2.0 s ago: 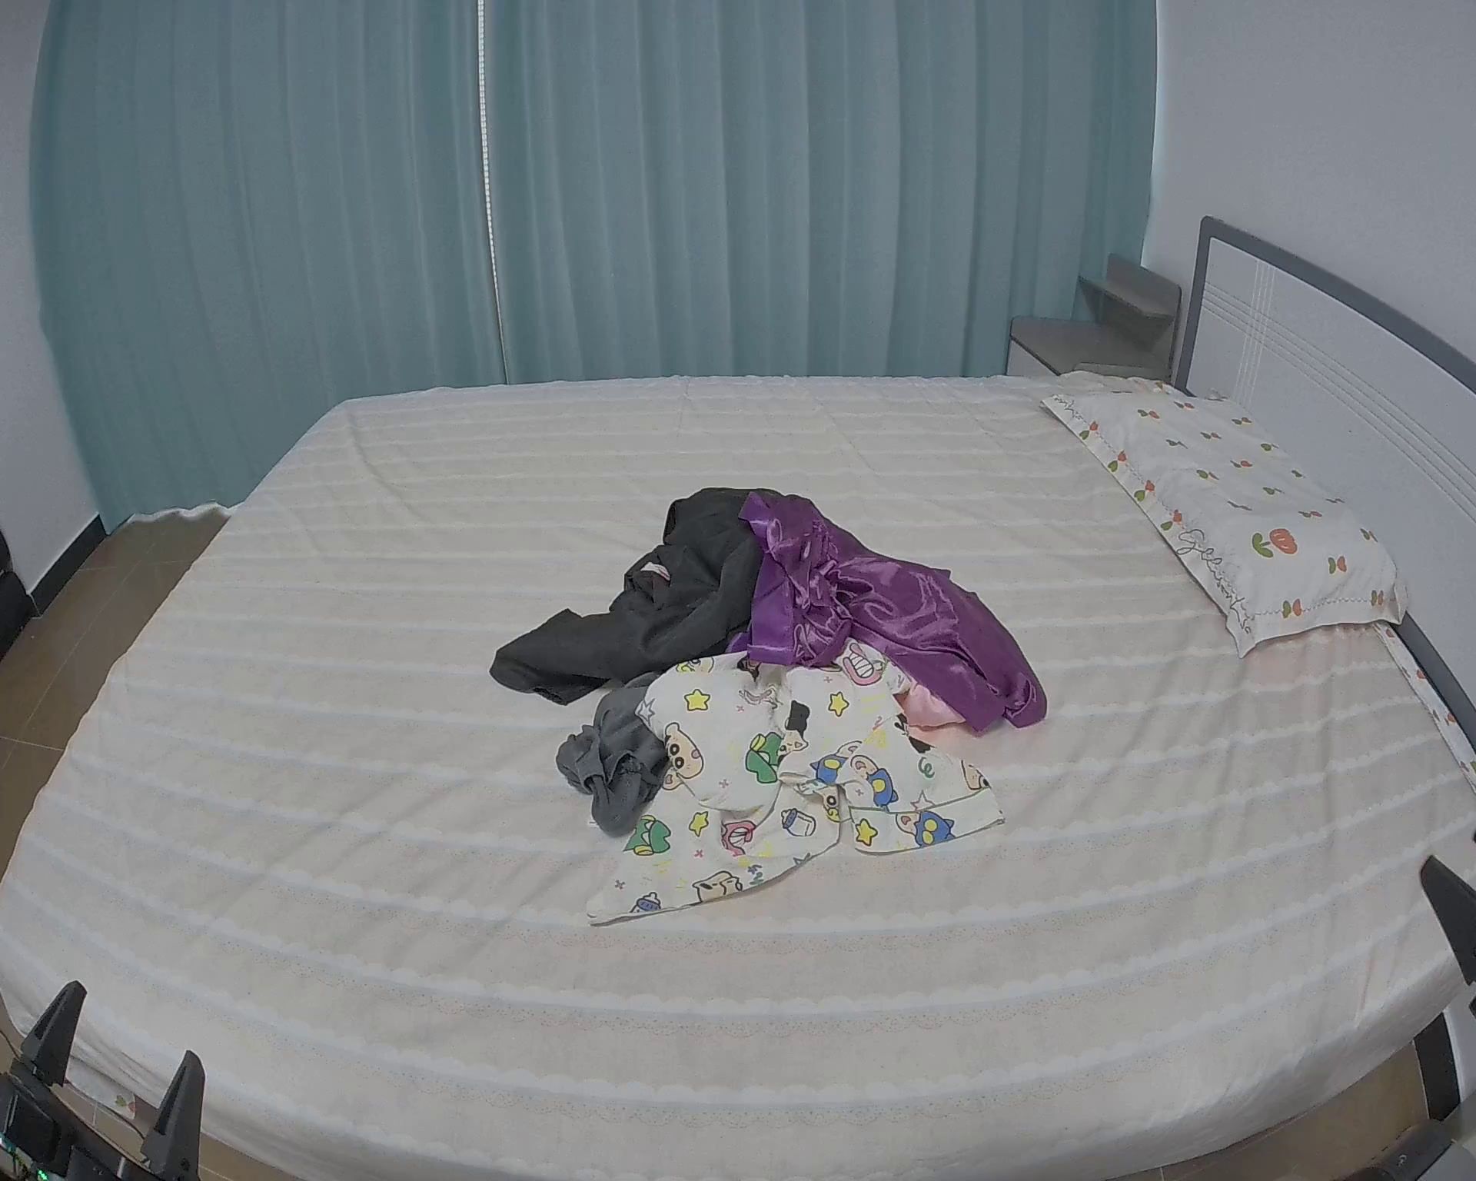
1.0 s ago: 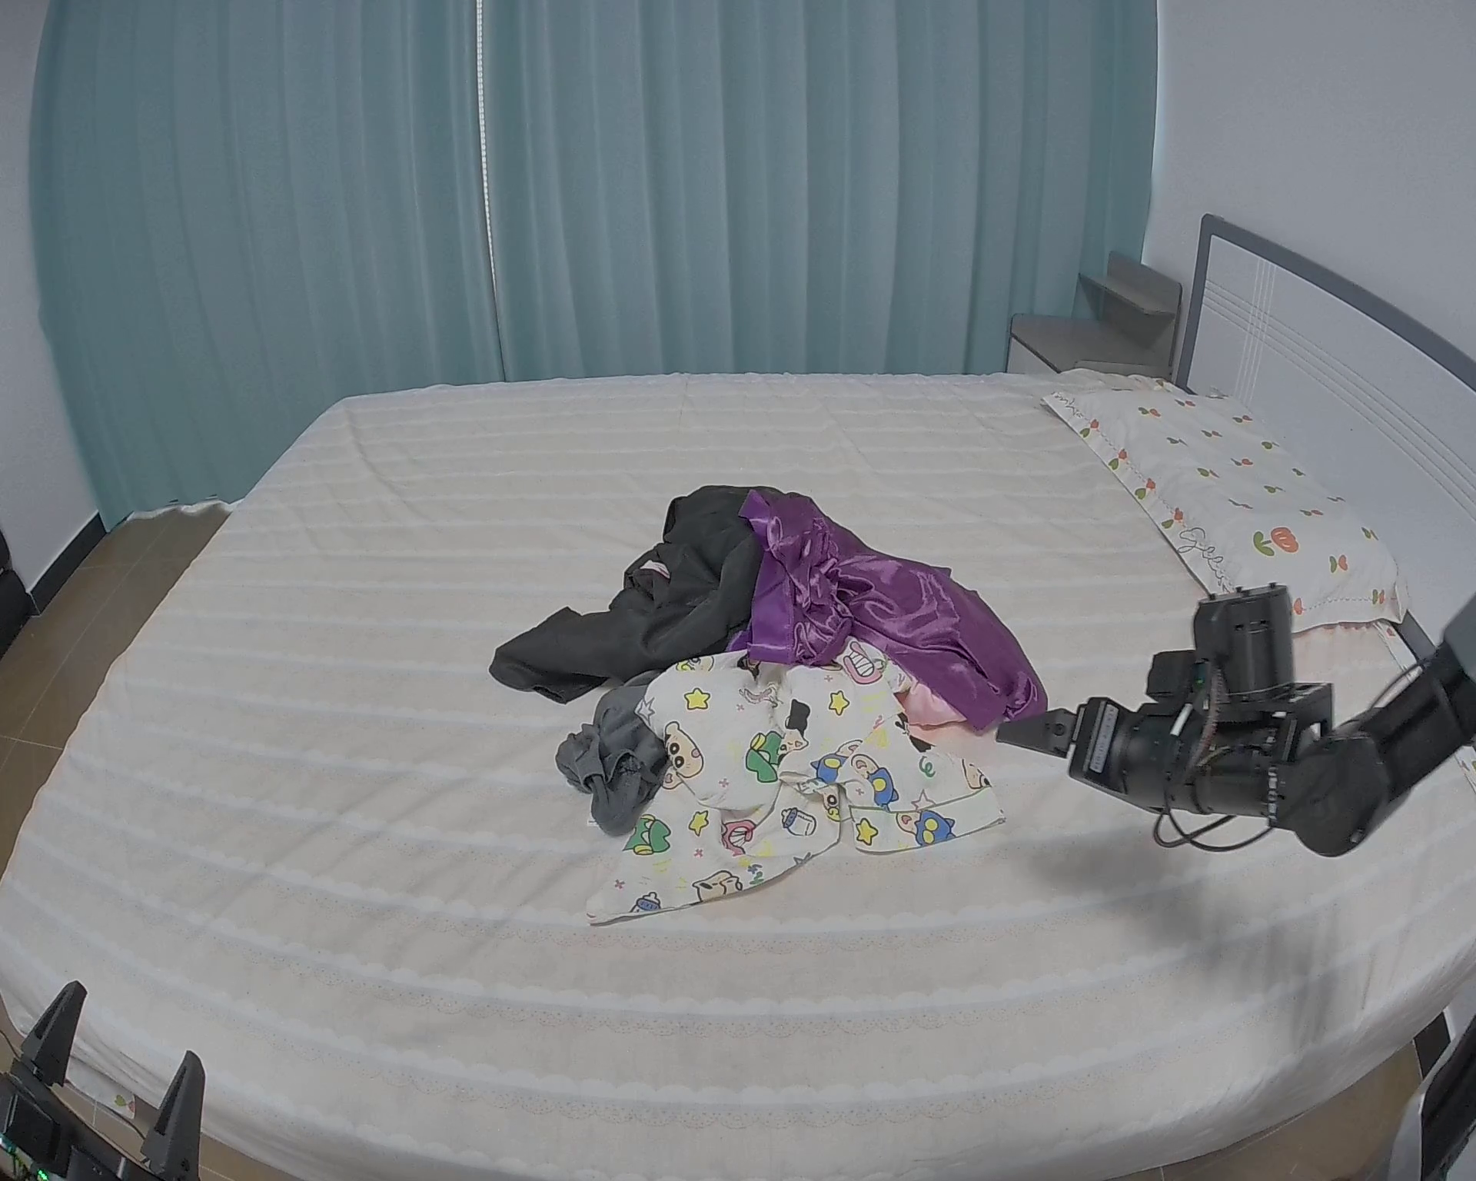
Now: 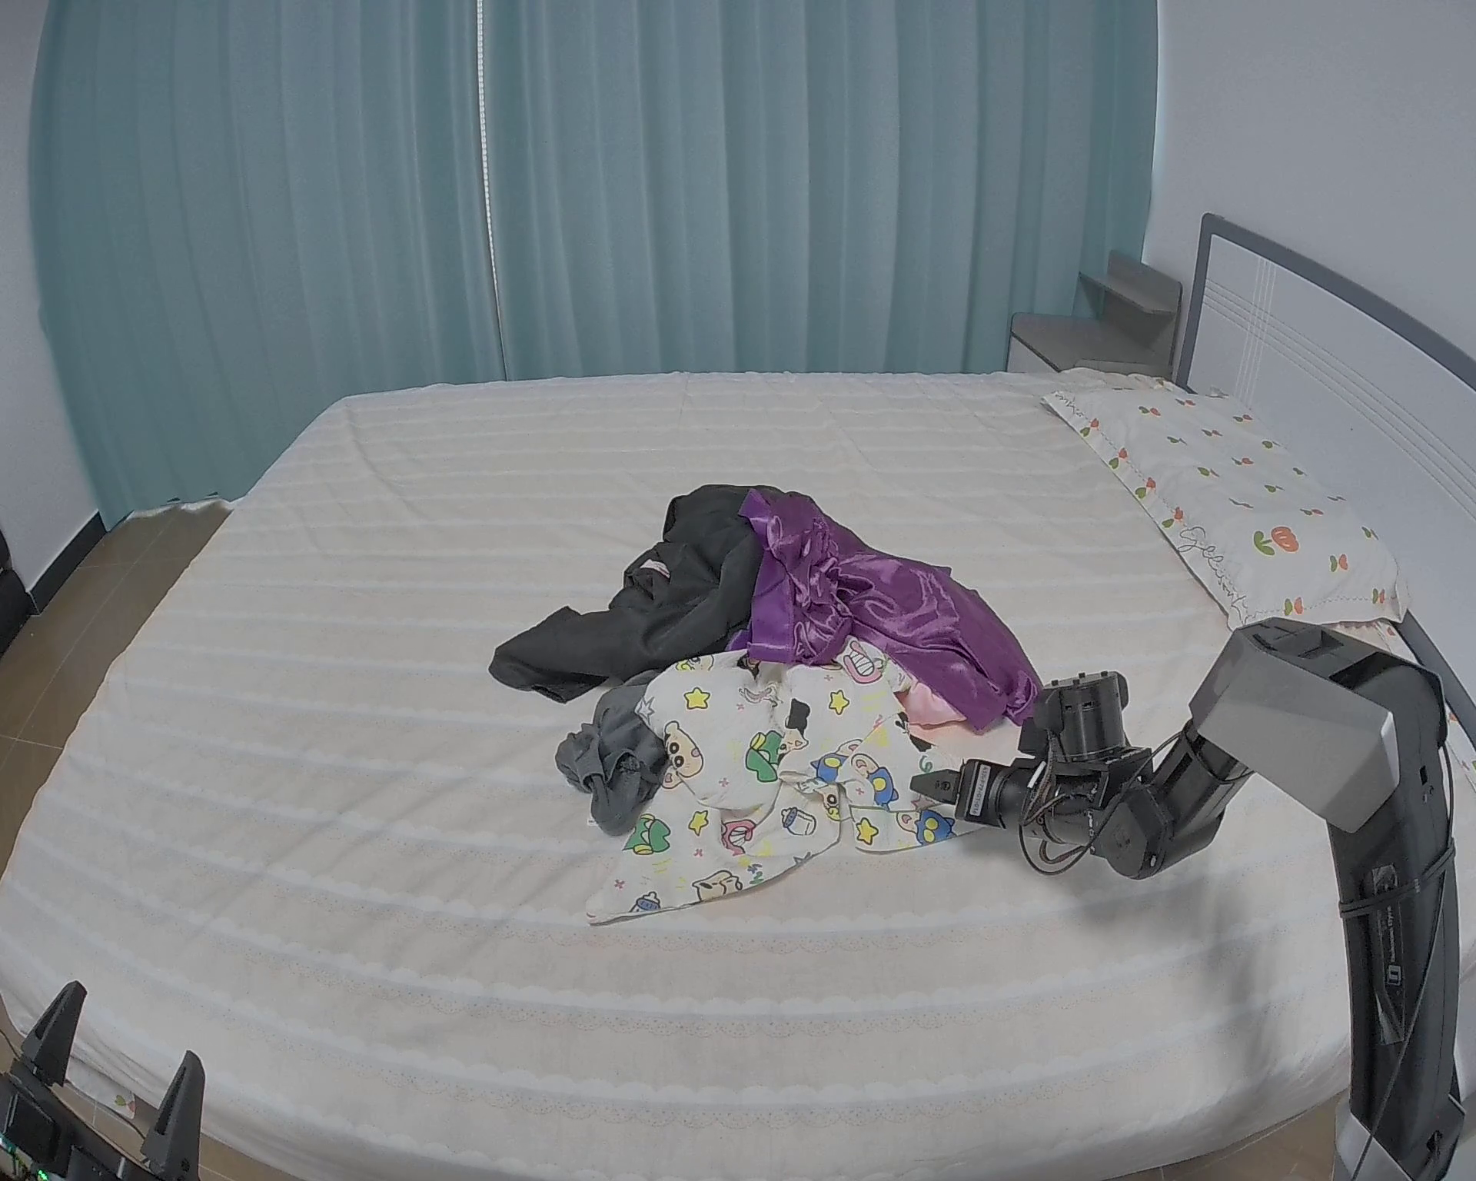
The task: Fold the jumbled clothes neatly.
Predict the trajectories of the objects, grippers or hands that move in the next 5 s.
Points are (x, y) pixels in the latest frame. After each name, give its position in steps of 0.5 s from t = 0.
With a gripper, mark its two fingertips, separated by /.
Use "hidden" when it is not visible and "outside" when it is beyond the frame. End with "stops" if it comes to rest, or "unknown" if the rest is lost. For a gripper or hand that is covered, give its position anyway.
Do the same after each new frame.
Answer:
white cartoon-print pajama shirt: (784, 773) (784, 773) (784, 773) (784, 773) (793, 775) (809, 765) (852, 714) (887, 662) (894, 640) (900, 627) (906, 616)
robot's left gripper: (82, 987)/(190, 1053) (82, 987)/(190, 1053) (82, 987)/(190, 1053) (82, 987)/(190, 1053) (81, 985)/(190, 1054) (0, 859)/(84, 945) (274, 814)/(364, 958) (575, 785)/(691, 902) (666, 806)/(792, 882) (711, 798)/(829, 845) (707, 837)/(820, 877)
robot's right gripper: (916, 780)/(993, 798) (924, 770)/(1001, 788) (903, 788)/(959, 795) (942, 799)/(946, 800) (986, 827)/(991, 827) (1006, 772)/(1011, 771) (1033, 507)/(1037, 510) (1014, 336)/(1017, 342) (991, 301)/(994, 307) (989, 284)/(992, 290) (995, 229)/(998, 236)

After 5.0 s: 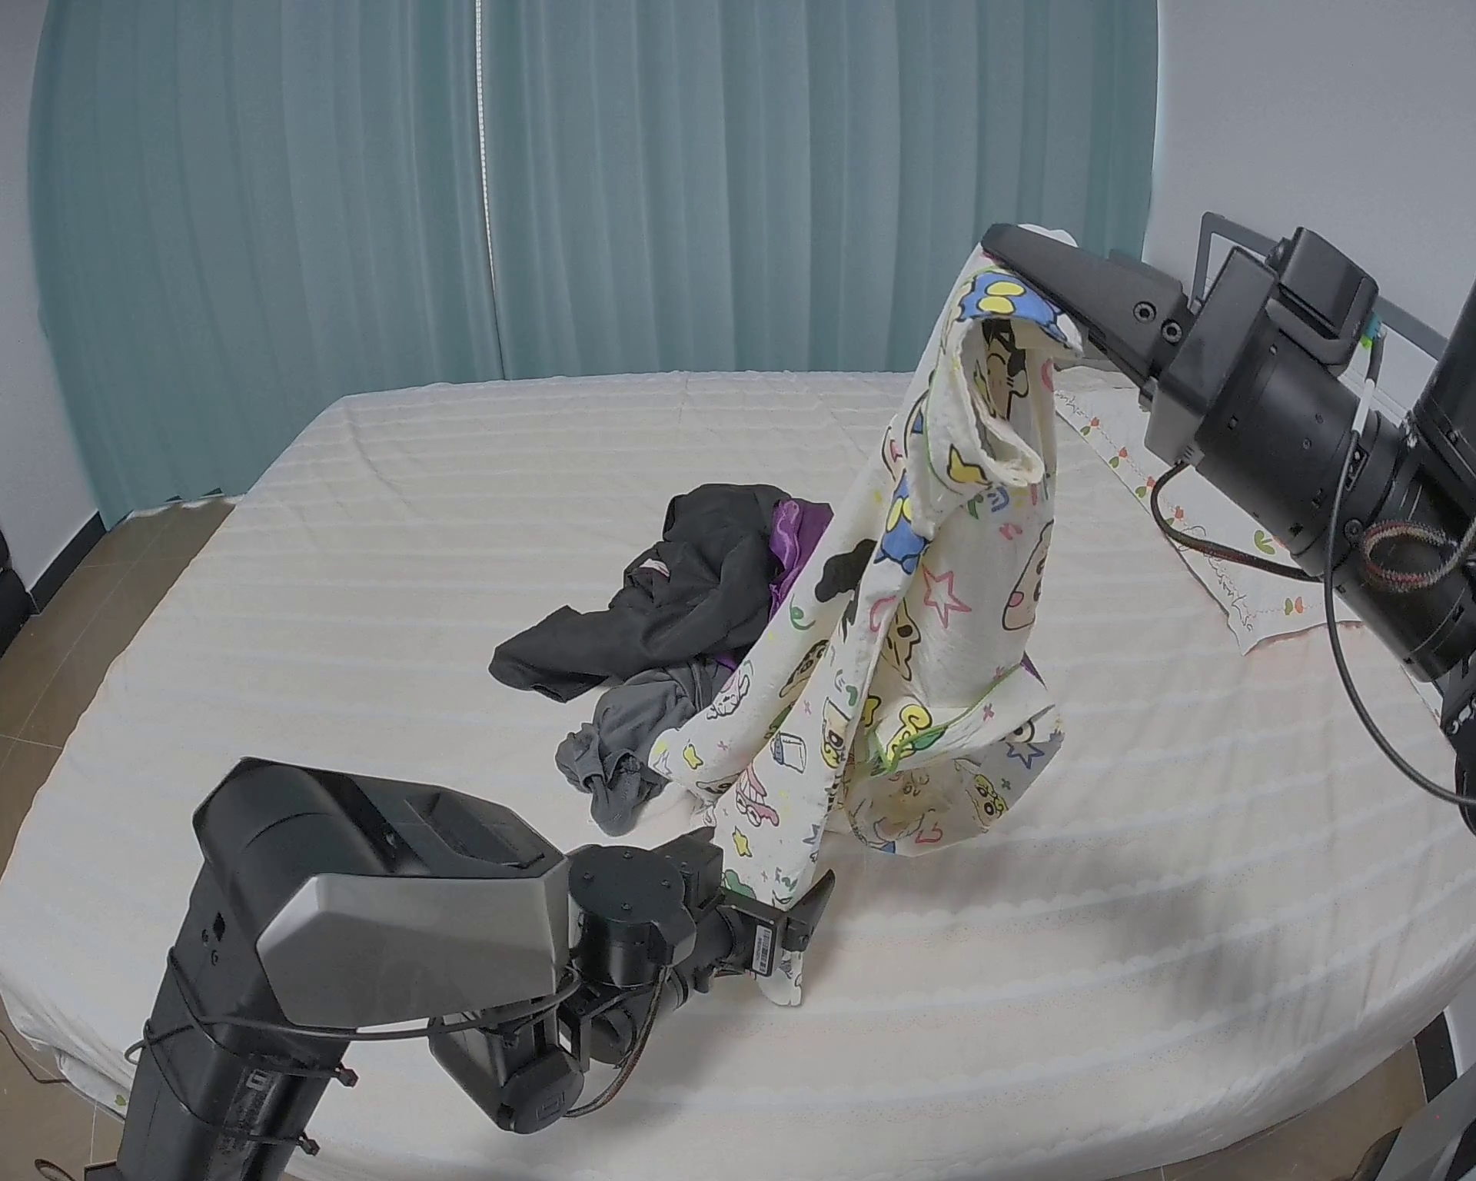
white cartoon-print pajama shirt: (906, 616) (908, 612) (918, 628) (892, 628) (856, 624) (753, 508) (749, 540) (773, 616) (793, 675) (791, 672) (770, 667)
robot's left gripper: (707, 837)/(820, 877) (716, 880)/(828, 913) (736, 913)/(741, 914) (644, 788)/(649, 789) (432, 525)/(437, 524) (306, 225)/(311, 221) (334, 511)/(339, 507) (340, 565)/(345, 562) (338, 573)/(343, 570) (324, 563)/(329, 560) (307, 535)/(312, 532)
robot's right gripper: (995, 229)/(998, 236) (987, 215)/(990, 222) (1018, 232)/(1021, 239) (1121, 297)/(1124, 302) (1185, 273)/(1188, 279) (1211, 152)/(1214, 160) (1159, 332)/(1162, 338) (1147, 370)/(1151, 376) (1148, 367)/(1152, 372) (1146, 362)/(1149, 368) (1147, 351)/(1151, 357)

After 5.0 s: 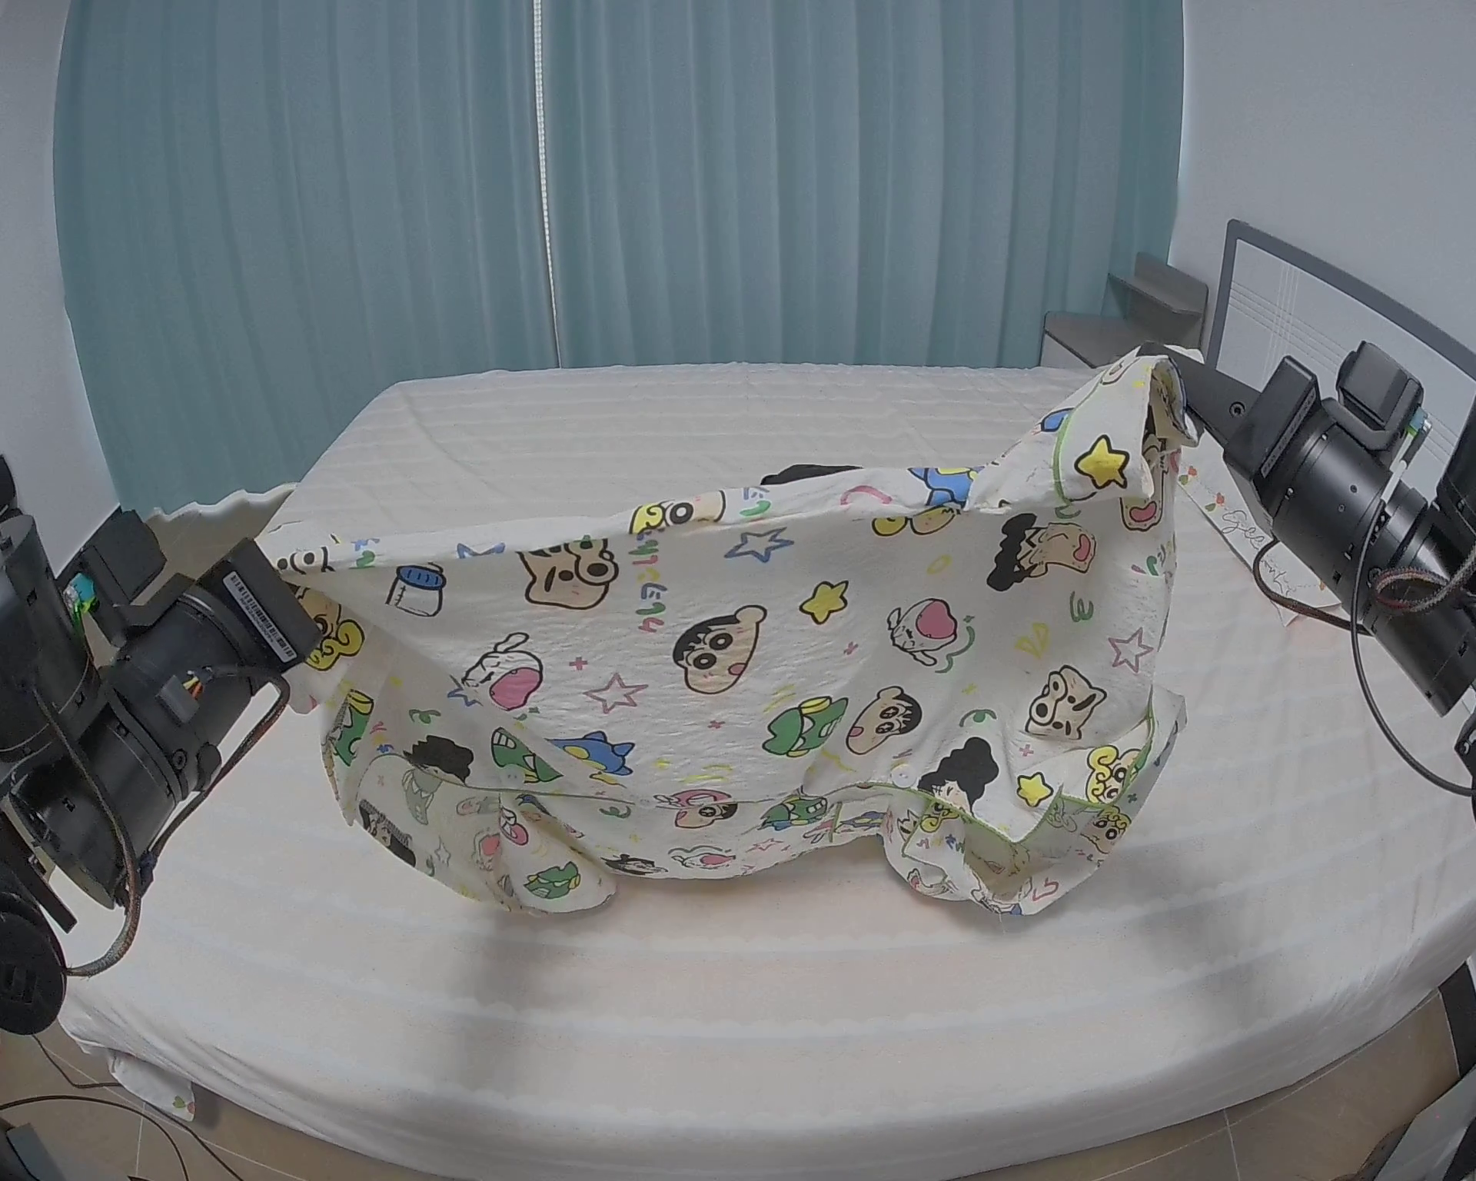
white cartoon-print pajama shirt: (770, 667) (750, 662) (729, 653) (716, 650) (720, 652) (726, 635) (747, 667) (733, 729) (717, 814) (729, 830) (739, 855)
robot's left gripper: (307, 535)/(312, 532) (279, 496)/(284, 493) (263, 466)/(268, 463) (257, 463)/(262, 460) (258, 469)/(262, 466) (207, 440)/(211, 437) (105, 475)/(108, 471) (66, 567)/(68, 565) (191, 638)/(195, 637) (301, 614)/(305, 612) (385, 583)/(390, 581)
robot's right gripper: (1147, 351)/(1151, 357) (1140, 335)/(1144, 341) (1125, 317)/(1129, 323) (1119, 324)/(1123, 330) (1134, 326)/(1138, 332) (1203, 262)/(1204, 269) (1379, 175)/(1374, 183) (1404, 256)/(1399, 263) (1210, 389)/(1210, 394) (1114, 425)/(1118, 429) (1054, 456)/(1059, 459)

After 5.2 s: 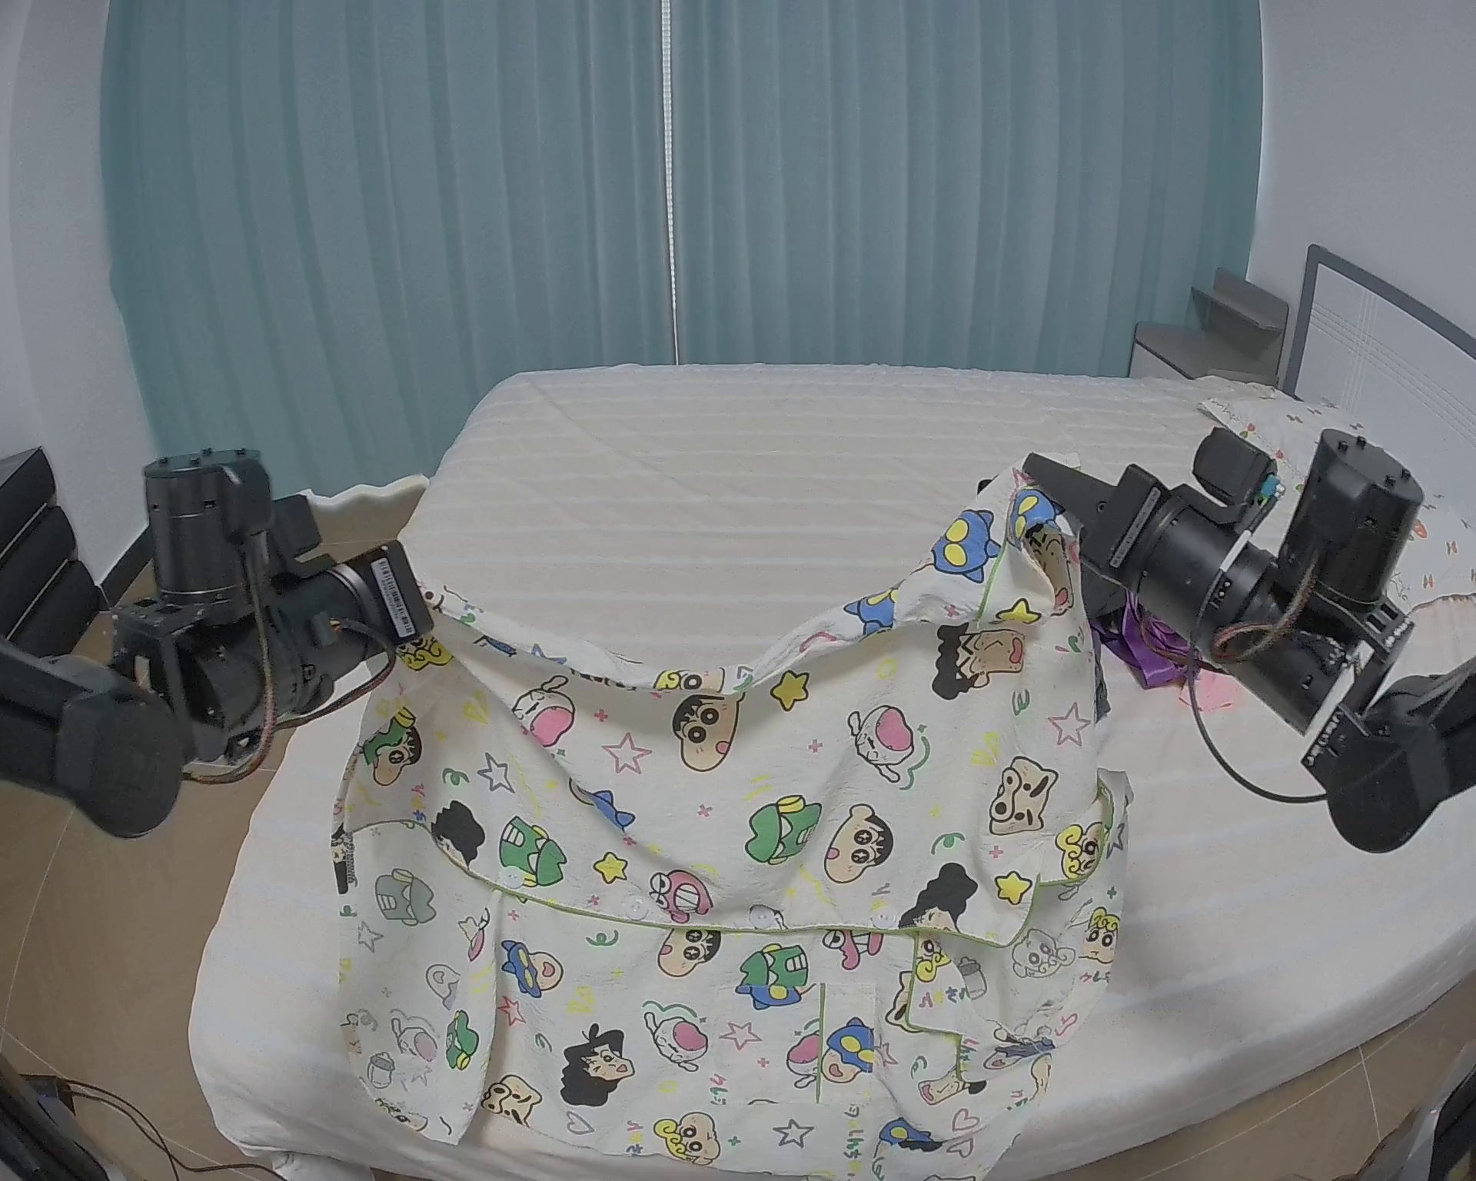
white cartoon-print pajama shirt: (743, 865) (737, 883) (731, 902) (720, 913) stops
robot's left gripper: (421, 582)/(426, 580) (485, 628)/(489, 627) (498, 656)/(502, 654) (438, 670)/(516, 637) (381, 684)/(451, 644) (381, 689)/(444, 634) (387, 746)/(445, 674) (381, 787)/(423, 700) (380, 802)/(423, 716) stops
robot's right gripper: (1026, 467)/(1031, 471) (953, 518)/(958, 521) (930, 575)/(935, 577) (900, 574)/(975, 612) (933, 592)/(1002, 638) (956, 661)/(1027, 706) (988, 847)/(1062, 866) (984, 963)/(1055, 962) (968, 934)/(1039, 935) (999, 919)/(1019, 921) (1029, 912)/(1032, 912)

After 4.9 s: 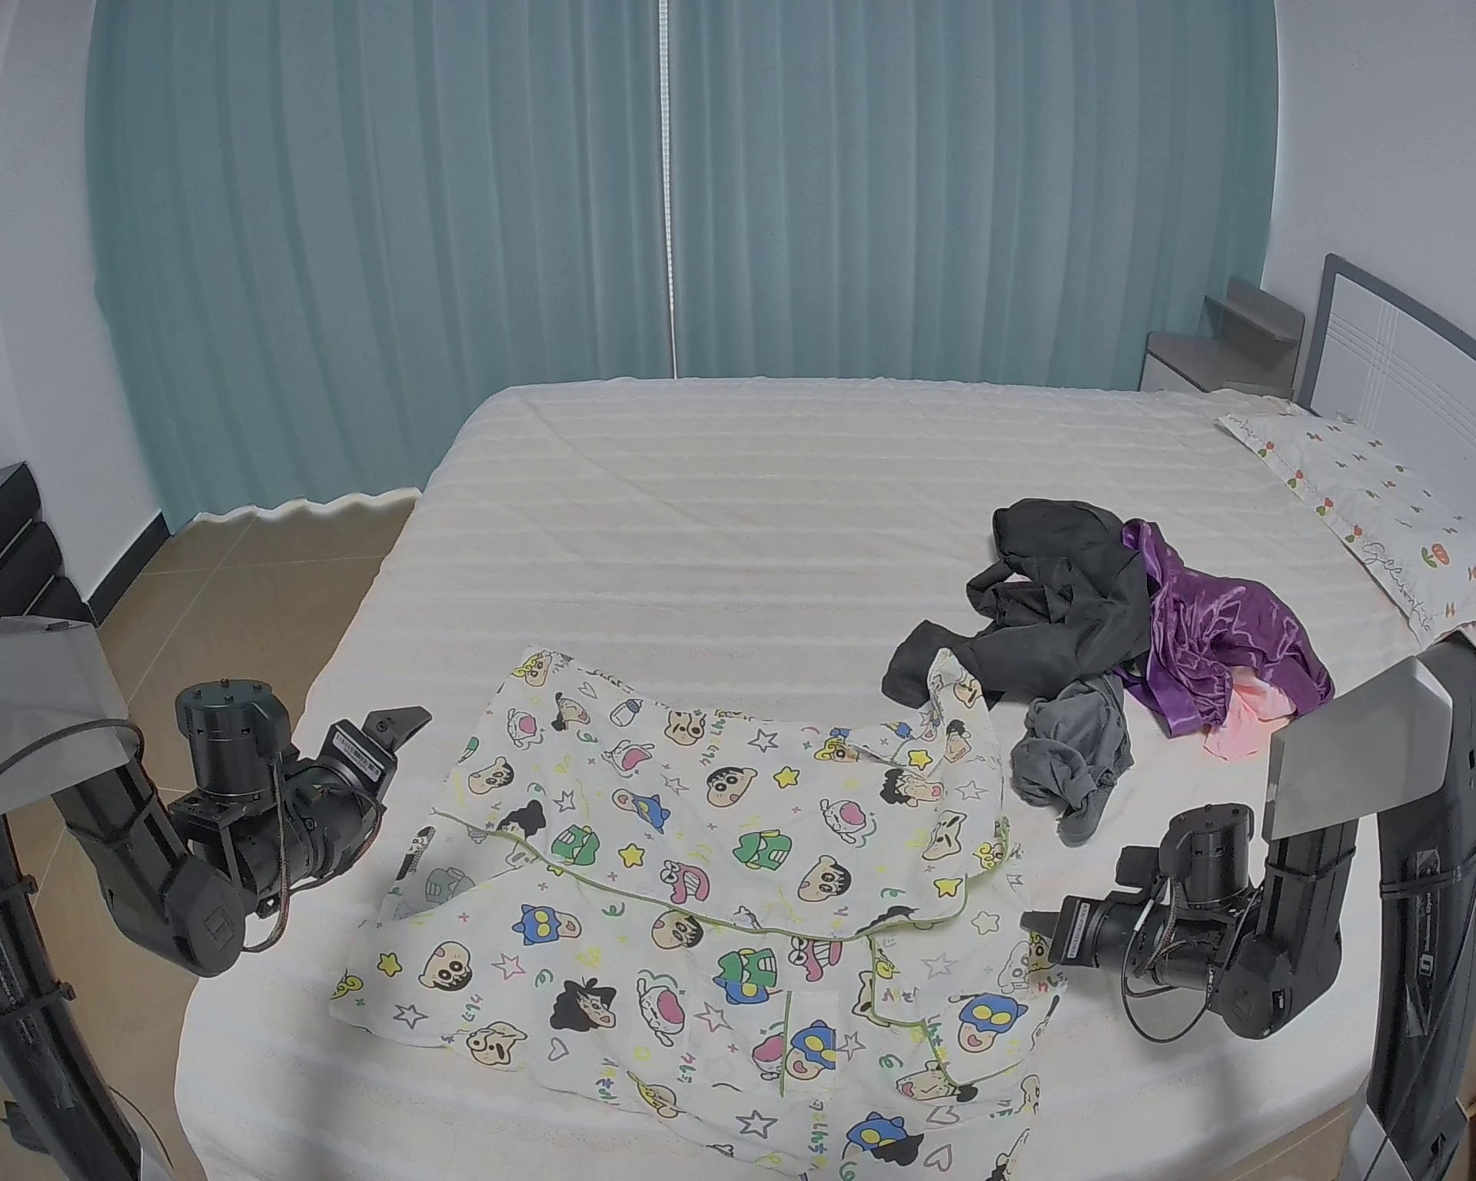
white cartoon-print pajama shirt: (722, 920) (729, 920) (729, 920) (729, 920) (737, 920) (747, 920) (747, 912) (747, 904) (747, 895) (747, 887) (747, 878)
robot's left gripper: (380, 805)/(423, 719) (381, 811)/(425, 726) (384, 823)/(428, 739) (385, 825)/(428, 741) (378, 827)/(427, 748) (373, 860)/(430, 801) (358, 896)/(418, 851) (358, 927)/(417, 881) (352, 971)/(417, 933) (344, 968)/(422, 940) (389, 949)/(420, 939)
robot's right gripper: (1027, 915)/(1030, 915) (1053, 912)/(1057, 913) (1046, 910)/(1095, 917) (1024, 924)/(1092, 933) (1089, 932)/(1092, 932) (1128, 923)/(1131, 924) (1108, 909)/(1172, 917) (1055, 939)/(1127, 950) (986, 1016)/(1073, 1020) (962, 1045)/(1054, 1041) (950, 1085)/(1047, 1072)

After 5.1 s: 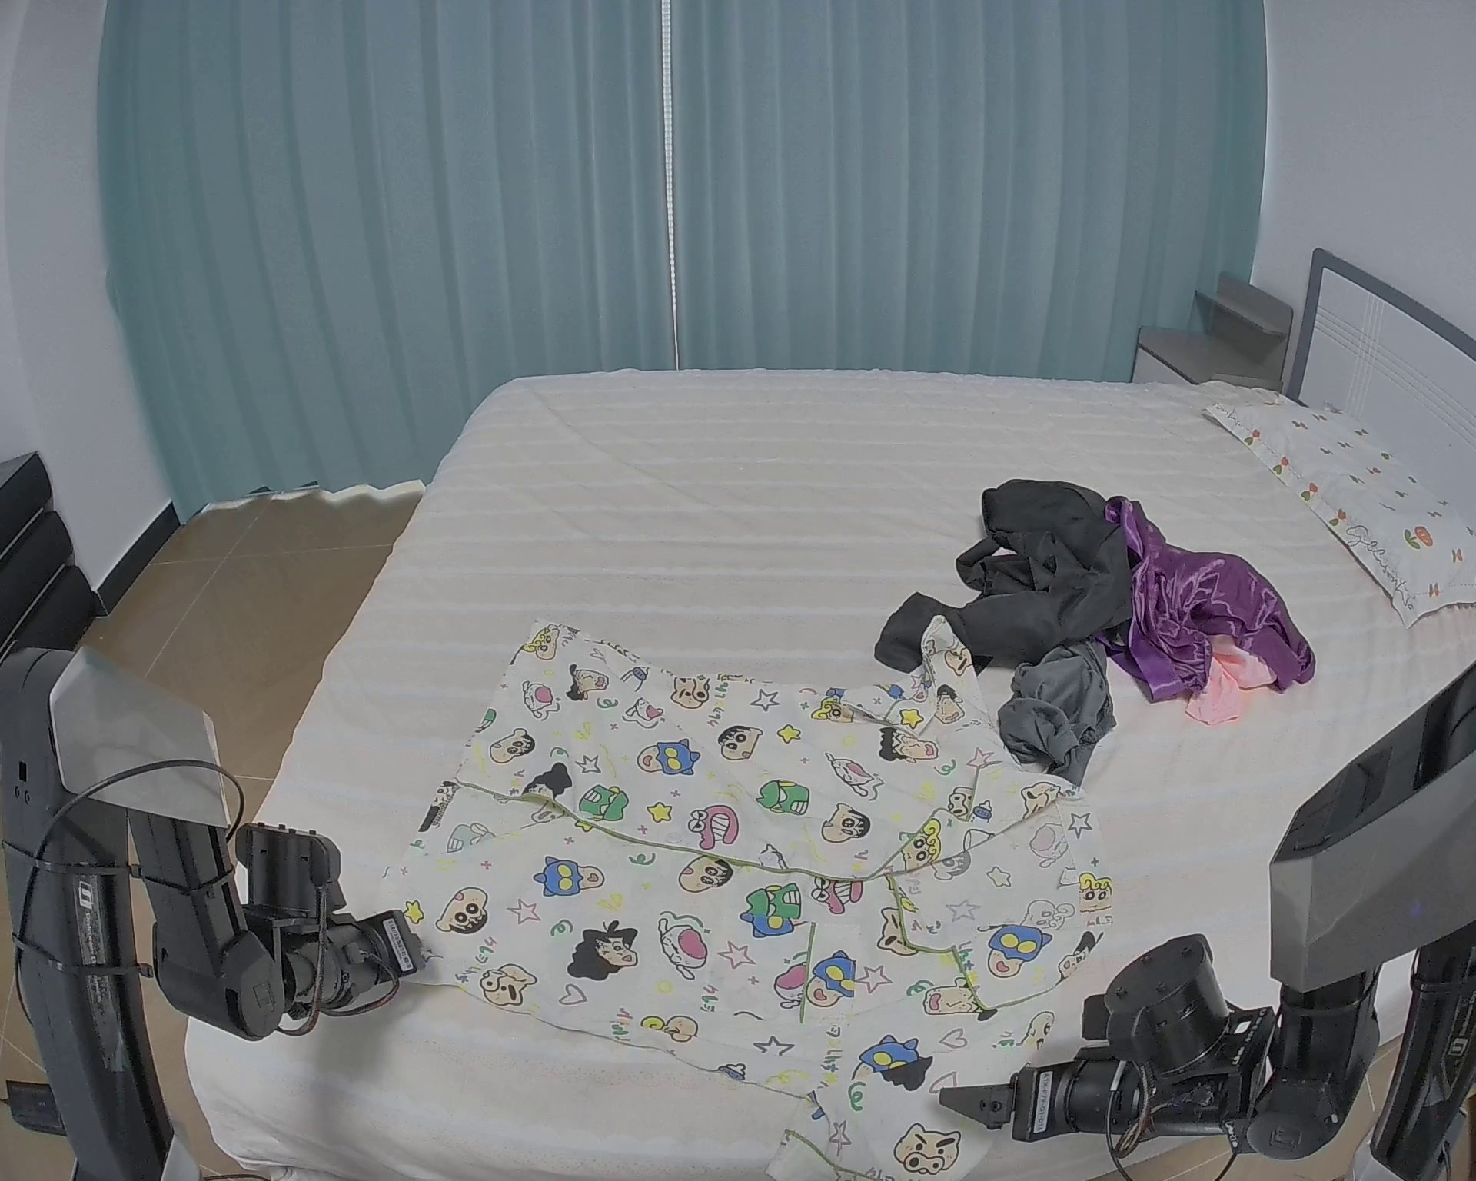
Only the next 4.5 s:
robot's left gripper: (398, 947)/(409, 943) (396, 946)/(399, 944) (393, 938)/(397, 936) (393, 939)/(397, 937) (392, 942)/(396, 941) (380, 974)/(384, 973) (366, 1018)/(371, 1018) (360, 1061)/(364, 1061) (360, 1056)/(365, 1056) (359, 1042)/(363, 1042)
robot's right gripper: (945, 1092)/(1043, 1076) (937, 1112)/(1037, 1086) (934, 1107)/(1034, 1078) (929, 1097)/(1023, 1070) (983, 1081)/(987, 1080) (1013, 1088)/(1018, 1086) (1039, 1110)/(1044, 1108) (1023, 1118)/(1031, 1114) (912, 1169)/(1016, 1128) (890, 1146)/(996, 1112)

